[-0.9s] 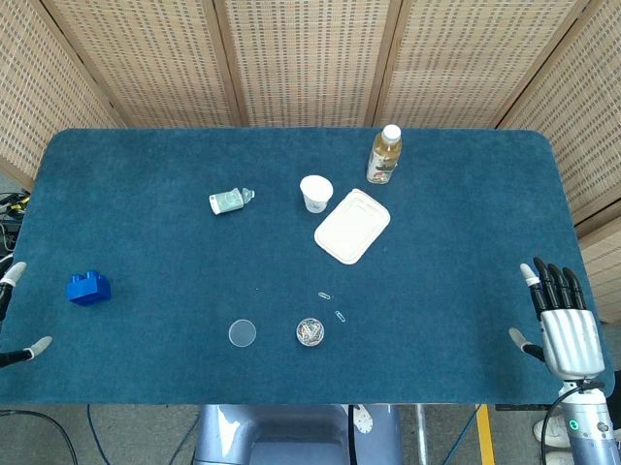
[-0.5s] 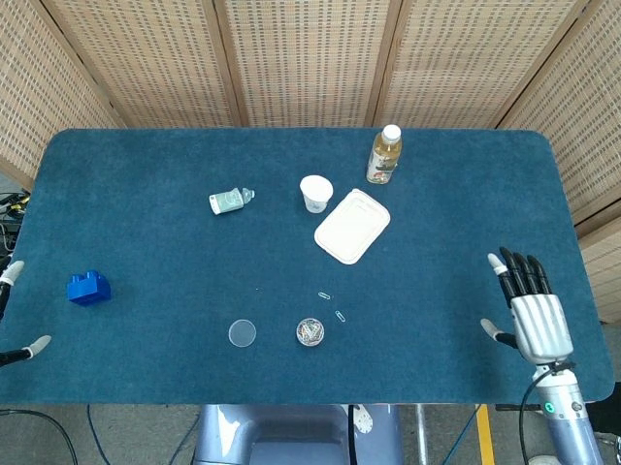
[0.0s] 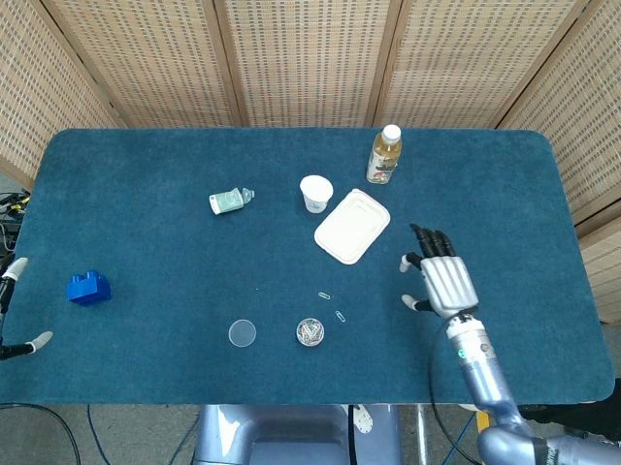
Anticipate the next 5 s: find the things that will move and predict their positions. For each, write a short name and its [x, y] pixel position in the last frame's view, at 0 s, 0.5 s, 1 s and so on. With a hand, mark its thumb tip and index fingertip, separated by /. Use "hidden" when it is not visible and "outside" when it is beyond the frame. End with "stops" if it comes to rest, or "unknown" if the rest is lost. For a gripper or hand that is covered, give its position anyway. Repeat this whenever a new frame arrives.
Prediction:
small paper clip: [324, 295] [324, 295] [324, 295] [324, 295] [324, 295] [324, 296] [323, 300] [320, 303] [316, 318] [304, 335] [300, 333]
right robot hand: [404, 296]/[403, 269] [347, 294]/[346, 282] [333, 301]/[333, 289] [325, 302]/[324, 290] [322, 300]/[322, 290] [323, 300]/[323, 293] [323, 302]/[325, 297] [320, 304]/[322, 300] [316, 319]/[318, 315] [301, 337]/[306, 333] [298, 334]/[302, 330]

